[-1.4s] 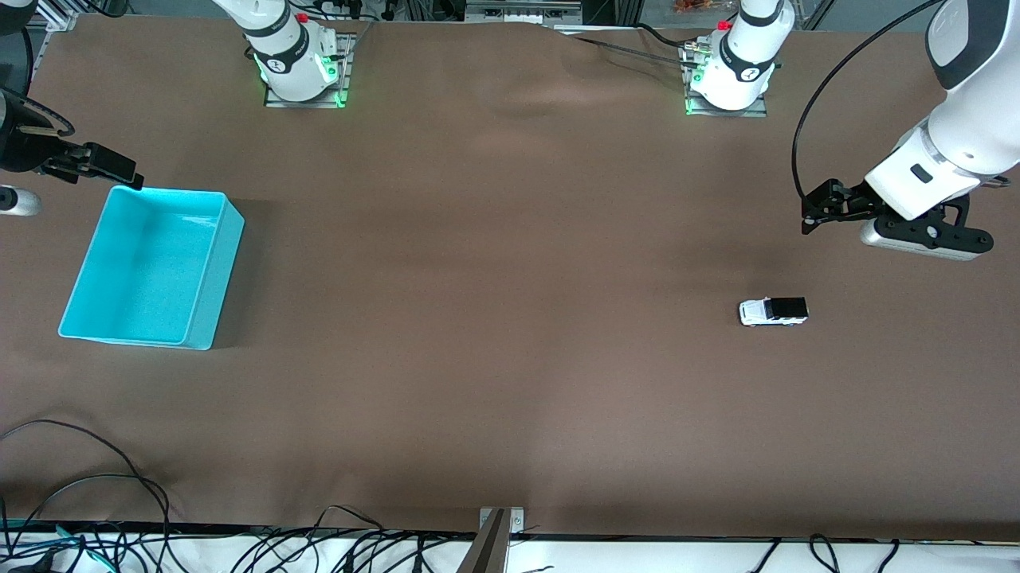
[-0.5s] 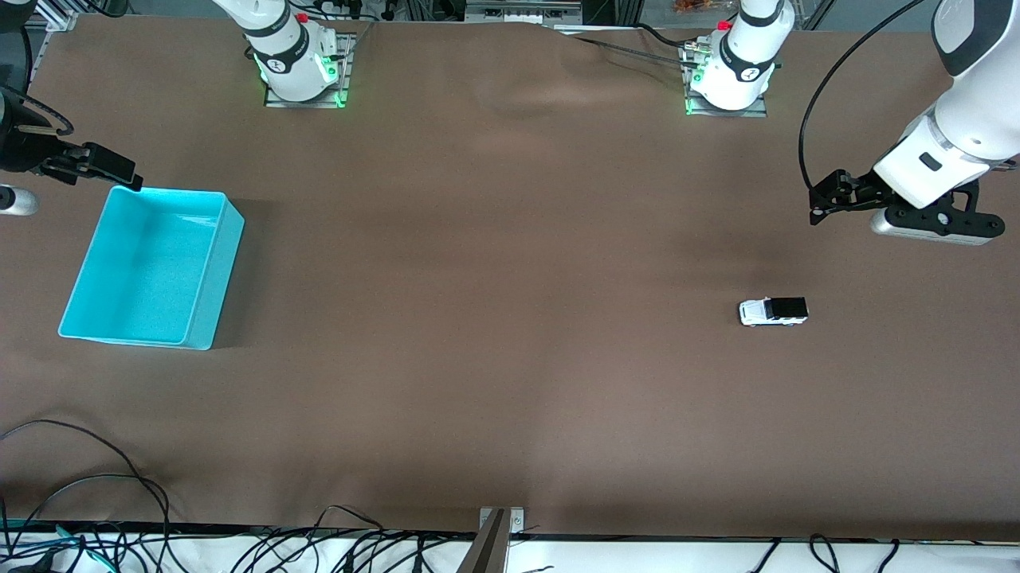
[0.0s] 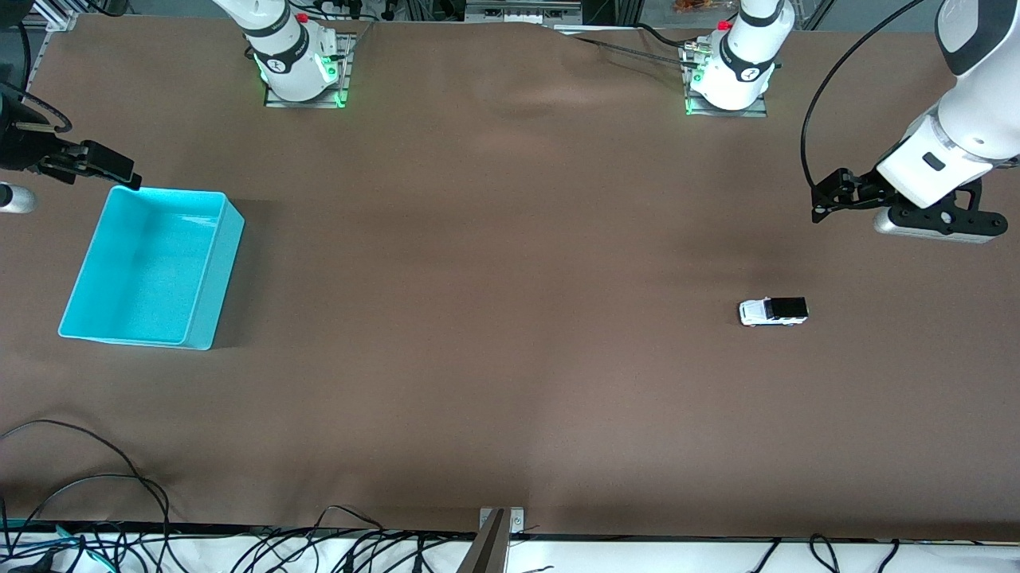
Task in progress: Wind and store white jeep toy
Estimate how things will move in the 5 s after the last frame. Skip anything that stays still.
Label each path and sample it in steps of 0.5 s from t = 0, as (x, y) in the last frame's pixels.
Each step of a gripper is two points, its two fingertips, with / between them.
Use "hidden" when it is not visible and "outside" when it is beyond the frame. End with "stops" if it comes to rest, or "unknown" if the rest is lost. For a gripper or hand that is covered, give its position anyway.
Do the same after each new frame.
robot's left gripper: (817, 216)/(877, 222) (817, 216)/(877, 222) (817, 215)/(876, 222) (817, 215)/(876, 222) (817, 215)/(876, 222) (817, 215)/(876, 222) (819, 214)/(879, 230) (833, 224)/(886, 258) (840, 237)/(880, 280) (814, 268)/(836, 314) (800, 281)/(808, 327)

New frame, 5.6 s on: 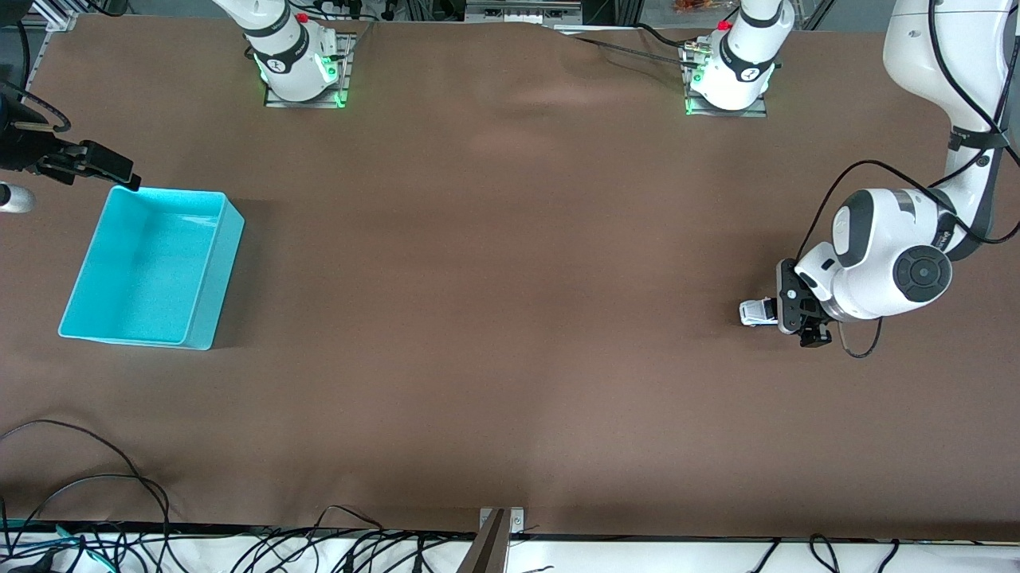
white toy jeep with black roof: (773, 310) (773, 310) (773, 311) (774, 312) (779, 312) (794, 312) (819, 310) (841, 308) (853, 307) (852, 307) (826, 308)
robot's left gripper: (794, 288)/(796, 331) (784, 290)/(785, 331) (780, 293)/(781, 326) (779, 301)/(780, 323) (782, 301)/(783, 323) (799, 301)/(802, 323) (824, 299)/(826, 321) (850, 298)/(852, 319) (860, 297)/(862, 319) (866, 292)/(870, 322) (875, 281)/(882, 324)

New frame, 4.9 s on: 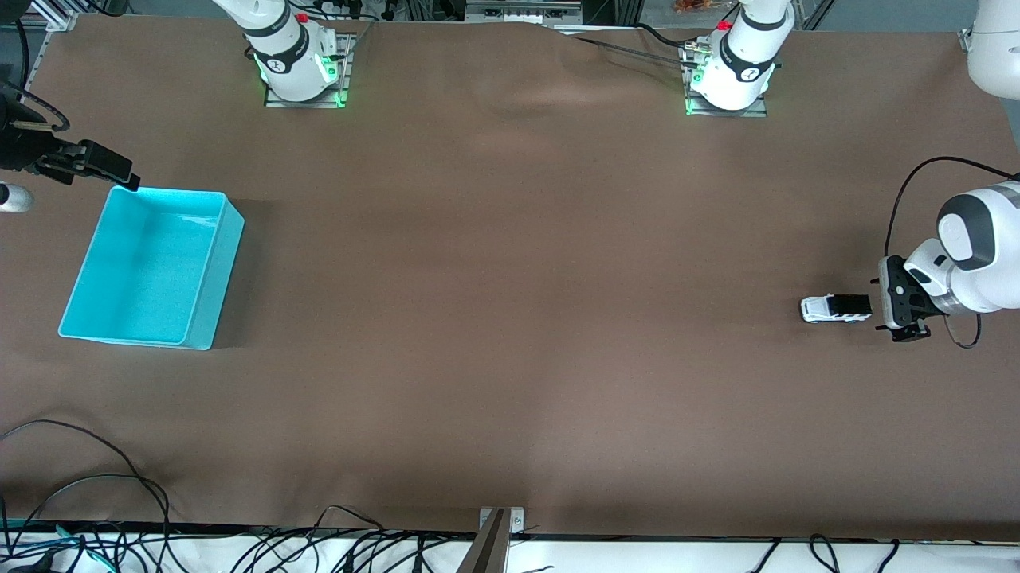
white toy jeep with black roof: (835, 307) (787, 309) (720, 310) (648, 312) (571, 314) (499, 316) (451, 318) (430, 318) stops
robot's left gripper: (876, 284)/(881, 327) (868, 263)/(882, 308) (830, 247)/(849, 292) (800, 215)/(836, 254) (783, 195)/(831, 228) (812, 202)/(872, 224) (822, 209)/(884, 223) (850, 157)/(918, 170) (853, 163)/(920, 174) (870, 164)/(936, 173) (876, 168)/(944, 177)
robot's right gripper: (75, 179)/(135, 185) (74, 179)/(135, 185) (74, 179)/(135, 185) (74, 179)/(134, 185) (74, 179)/(134, 185) (74, 179)/(134, 185) (74, 179)/(134, 185) (78, 180)/(138, 185) (92, 181)/(153, 184) (117, 192)/(175, 194) (170, 218)/(224, 221)

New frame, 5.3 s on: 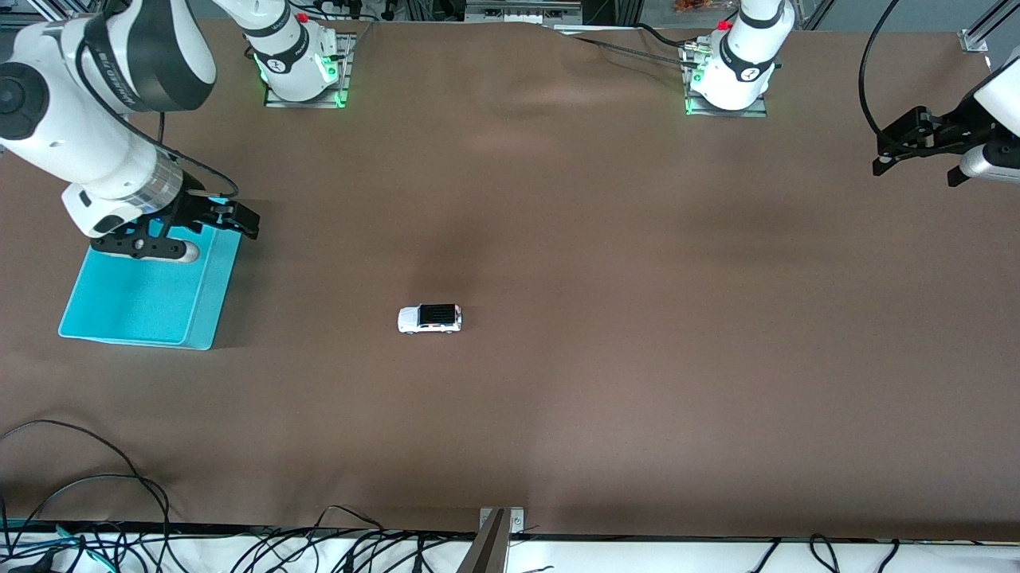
robot's right gripper: (202, 229)/(253, 235) (256, 255)/(298, 270) (291, 265)/(320, 293) (329, 271)/(345, 307) (365, 273)/(376, 311) (390, 288)/(398, 327) (405, 292)/(411, 331) (421, 292)/(425, 331) (424, 295)/(427, 333) (426, 307)/(428, 329) (424, 309)/(426, 330)

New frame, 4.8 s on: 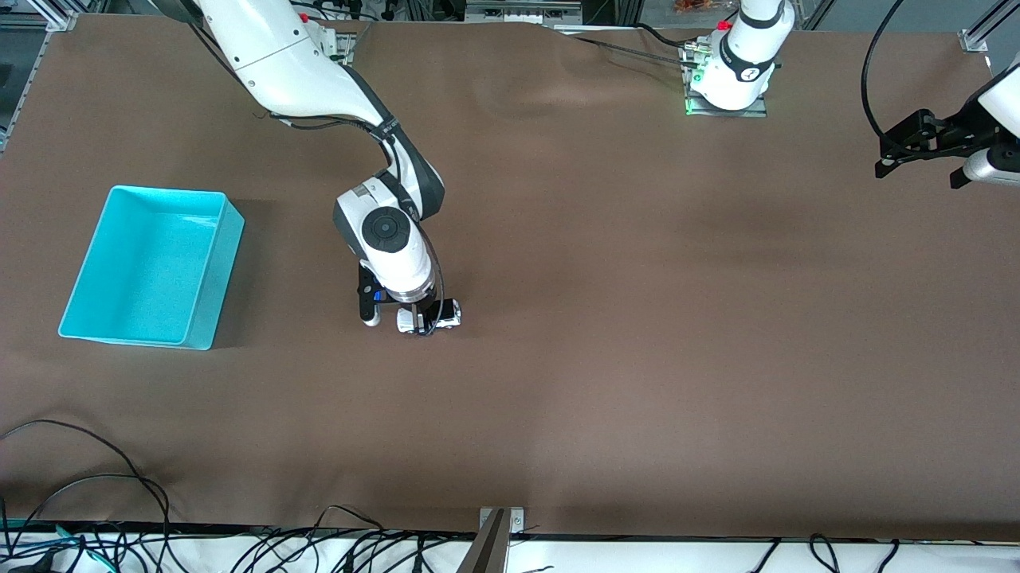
white toy jeep with black roof: (429, 317) (415, 321) (381, 315) (331, 299) (283, 276) (255, 252) (222, 239) (182, 233) (161, 233) (157, 237) (156, 241)
robot's right gripper: (426, 308)/(428, 329) (417, 313)/(418, 335) (389, 313)/(389, 336) (342, 302)/(346, 327) (269, 264)/(283, 287) (246, 244)/(266, 263) (212, 234)/(234, 250) (172, 229)/(195, 242) (123, 227)/(148, 237) (128, 236)/(151, 245) (145, 239)/(167, 248)

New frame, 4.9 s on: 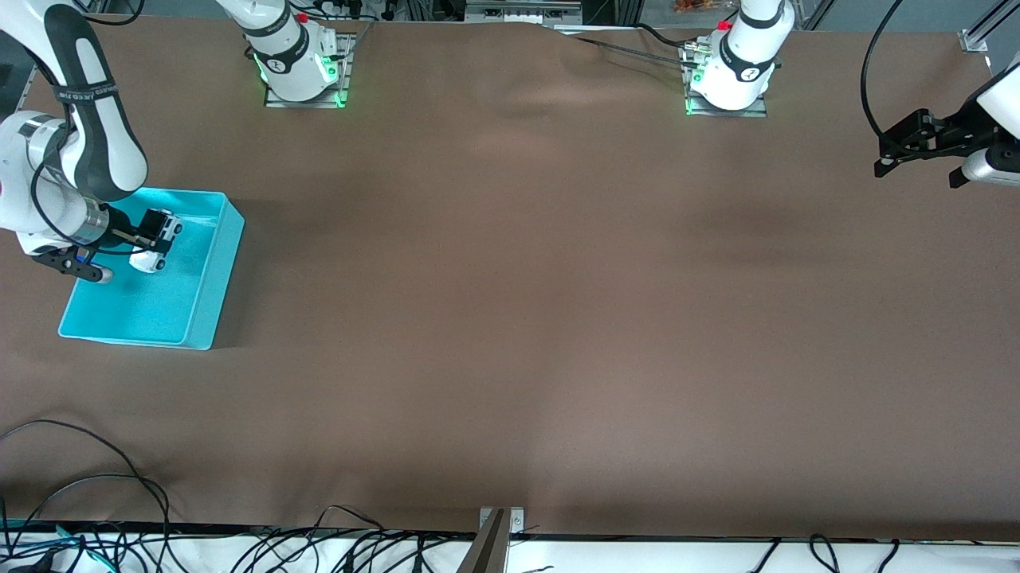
robot's right gripper: (144, 239)/(166, 247) (153, 241)/(174, 249) (155, 240)/(175, 248) (131, 214)/(168, 230) (86, 187)/(126, 207) (30, 159)/(68, 178) (71, 170)/(120, 183) (106, 179)/(163, 188) (113, 187)/(172, 194) stops

